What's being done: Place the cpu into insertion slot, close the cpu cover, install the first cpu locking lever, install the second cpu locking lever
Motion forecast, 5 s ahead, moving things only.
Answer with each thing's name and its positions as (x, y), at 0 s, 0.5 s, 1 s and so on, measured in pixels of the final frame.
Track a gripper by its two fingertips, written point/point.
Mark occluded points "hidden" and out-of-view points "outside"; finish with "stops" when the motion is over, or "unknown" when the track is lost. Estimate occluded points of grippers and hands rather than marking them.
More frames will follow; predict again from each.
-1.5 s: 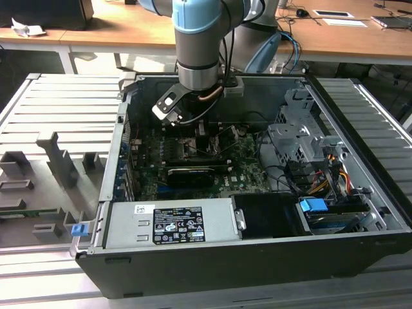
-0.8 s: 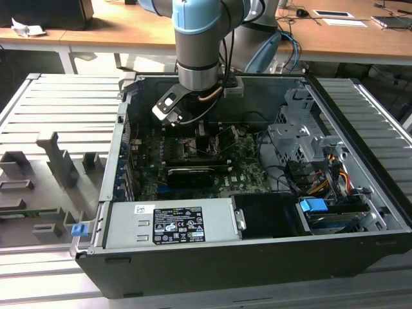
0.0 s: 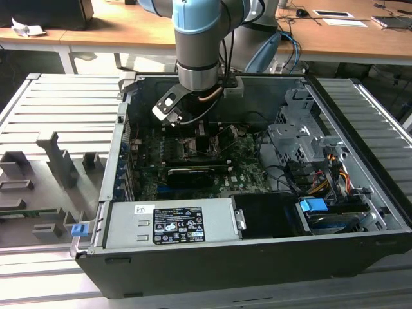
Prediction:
gripper: (201, 157)/(200, 142) (201, 157)/(200, 142) (202, 158)/(200, 144) (202, 156)/(200, 141) (201, 152)/(200, 143) (201, 147)/(201, 146) (201, 146)/(201, 146) (201, 146)/(201, 146) (202, 147)/(202, 146) (203, 142)/(203, 142) (203, 141)/(203, 141)

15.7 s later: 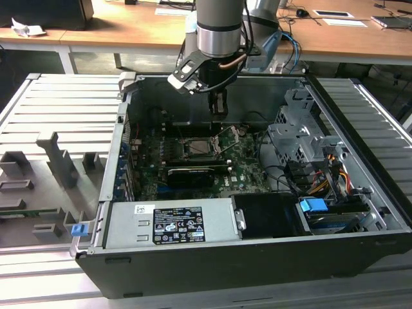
gripper: (216, 131)/(216, 131) (218, 131)/(218, 131) (220, 131)/(220, 131) (222, 131)/(222, 131) (226, 131)/(226, 131) (230, 131)/(230, 130) (232, 131)/(232, 131) (236, 132)/(236, 132) (243, 133)/(243, 133) (247, 133)/(247, 133) (246, 136)/(246, 136)

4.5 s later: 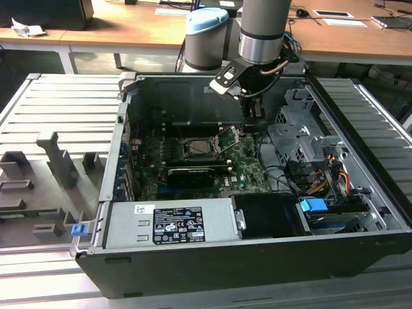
metal CPU socket cover: (226, 140) (226, 140) (226, 140) (225, 139) (223, 138) (222, 138) (221, 138) (219, 137) (218, 137) (216, 137) (208, 142)
gripper: (247, 133)/(247, 133) (246, 136)/(246, 136) (245, 137)/(245, 137) (240, 136)/(240, 136) (238, 137)/(238, 136) (236, 137)/(236, 136) (234, 137)/(234, 137) (231, 137)/(231, 137) (228, 137)/(228, 137) (224, 137)/(224, 137) (222, 138)/(222, 138)

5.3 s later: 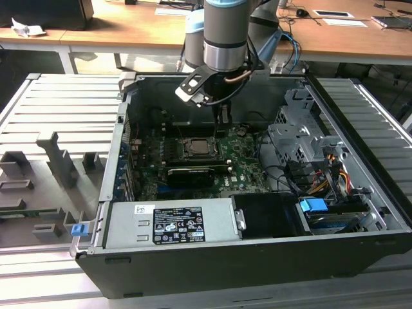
gripper: (220, 139)/(220, 139) (216, 142)/(216, 142) (209, 143)/(209, 143) (202, 143)/(202, 143) (200, 144)/(200, 143) (200, 140)/(200, 140) (201, 134)/(201, 133) (201, 128)/(201, 128) stops

